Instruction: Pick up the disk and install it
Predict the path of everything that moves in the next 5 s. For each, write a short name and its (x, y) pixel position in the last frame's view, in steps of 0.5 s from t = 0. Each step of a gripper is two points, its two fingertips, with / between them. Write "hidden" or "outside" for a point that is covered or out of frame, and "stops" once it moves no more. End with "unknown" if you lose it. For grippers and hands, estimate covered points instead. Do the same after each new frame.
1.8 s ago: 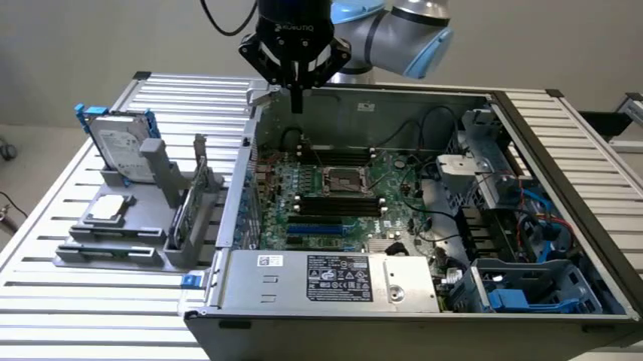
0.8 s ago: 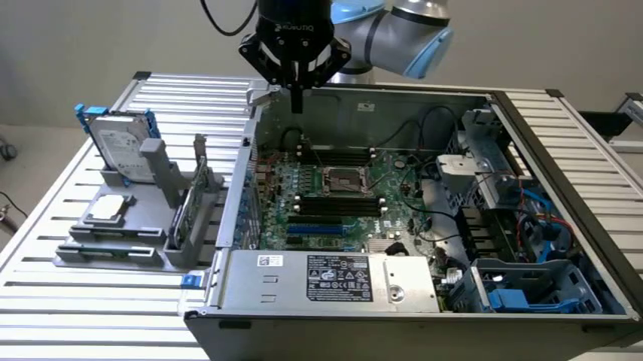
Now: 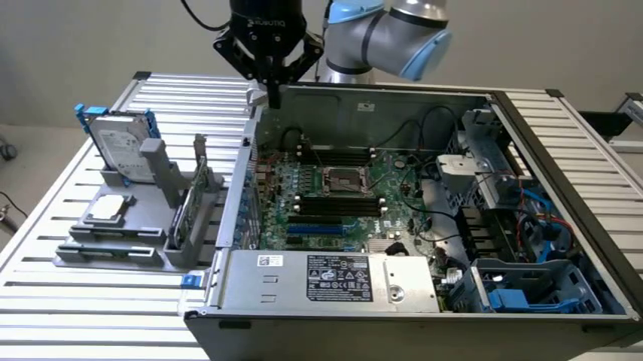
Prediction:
gripper: (276, 108)/(276, 108) (260, 105)/(260, 105) (244, 103)/(243, 103) (228, 101)/(227, 101) (211, 99)/(211, 99) (195, 97)/(195, 97) (180, 95)/(179, 95) (165, 92)/(165, 92) (151, 90)/(151, 90) (137, 87)/(137, 87) (123, 86)/(123, 86)

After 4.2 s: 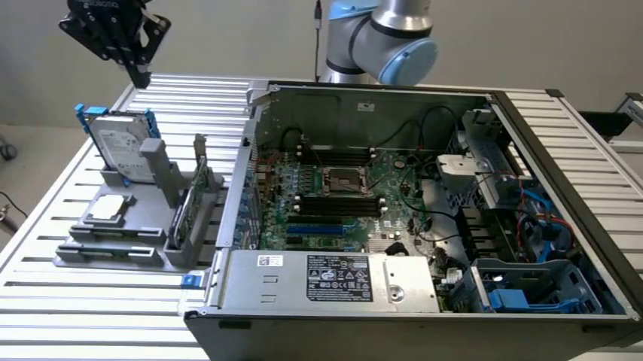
gripper: (146, 89)/(145, 89) (131, 87)/(131, 87) (118, 85)/(117, 85) (105, 82)/(104, 82) (94, 79)/(94, 79) stops

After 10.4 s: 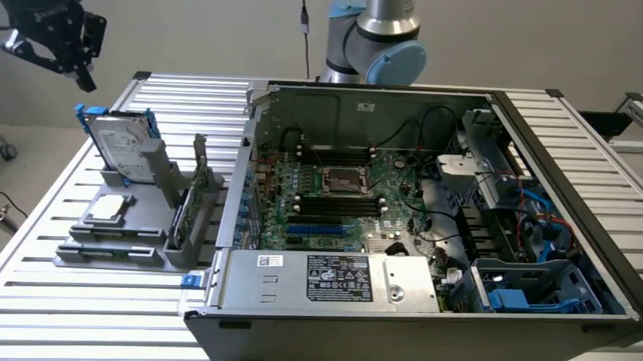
gripper: (91, 92)/(91, 92) (92, 93)/(91, 94) (92, 94)/(92, 95) (92, 95)/(92, 95) (92, 96)/(92, 96) (92, 96)/(92, 96) (93, 96)/(92, 97) (96, 93)/(89, 101) (99, 92)/(86, 107) (102, 95)/(88, 112) (104, 100)/(91, 117)

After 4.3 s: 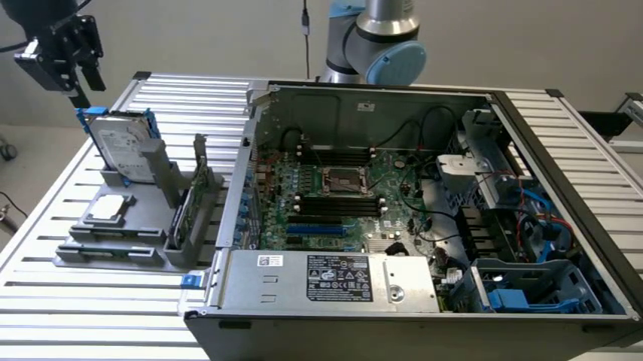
gripper: (101, 94)/(87, 110) (103, 98)/(90, 115) (105, 103)/(92, 119) (107, 107)/(95, 124) (109, 111)/(97, 128) (111, 116)/(100, 132) (114, 119)/(103, 136) stops

